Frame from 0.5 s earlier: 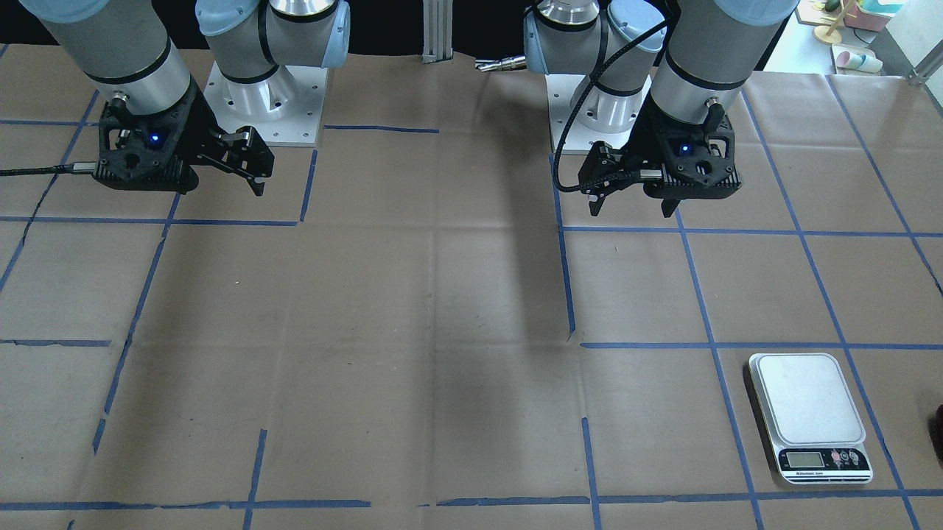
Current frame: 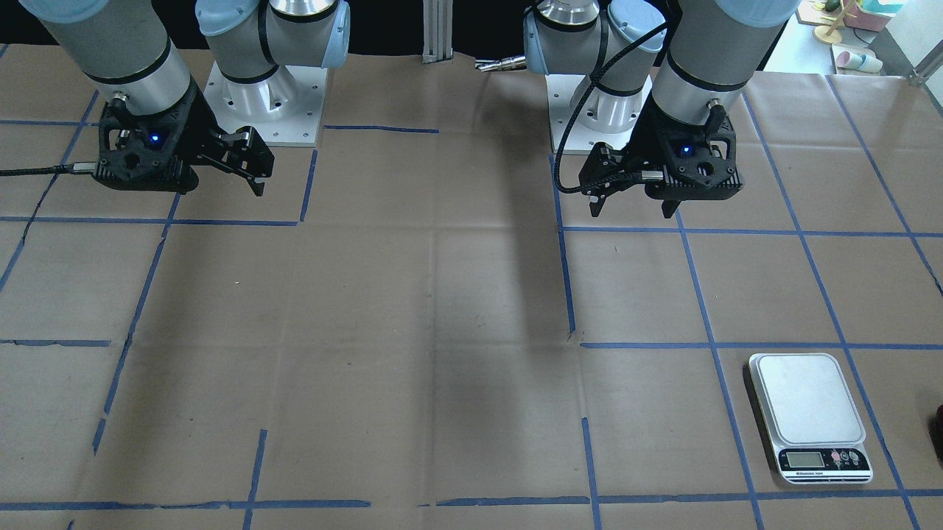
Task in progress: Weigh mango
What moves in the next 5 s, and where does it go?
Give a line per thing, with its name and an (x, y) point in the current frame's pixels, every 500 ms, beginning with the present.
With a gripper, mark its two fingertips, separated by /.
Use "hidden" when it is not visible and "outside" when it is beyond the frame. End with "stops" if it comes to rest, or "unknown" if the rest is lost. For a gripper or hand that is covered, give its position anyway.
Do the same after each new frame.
red-yellow mango: (940, 433) (940, 433) (940, 433) (940, 433) (940, 433) (940, 433) (940, 433) (940, 427) (940, 392) (912, 388) (876, 400)
robot's left gripper: (661, 214)/(595, 212) (672, 226)/(607, 225) (797, 276)/(733, 280) outside/(895, 333) outside outside outside/(941, 436) outside/(935, 437) outside/(942, 415) (914, 375)/(879, 377) (847, 406)/(811, 408)

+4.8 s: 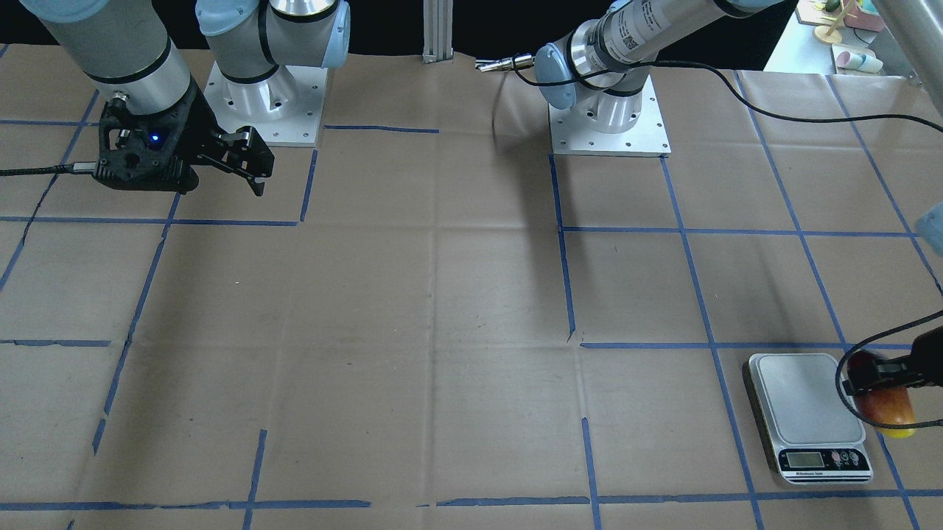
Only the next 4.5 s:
red-yellow mango: (884, 399) (866, 401) (848, 403) (830, 405) stops
robot's left gripper: (867, 396)/(831, 398) (840, 406)/(804, 408) (834, 398)/(794, 401) (877, 387)/(823, 392) (871, 330)/(813, 341) (755, 282)/(695, 298) (673, 224)/(610, 236) (650, 208)/(584, 214) (658, 211)/(593, 211) (660, 211)/(594, 210)

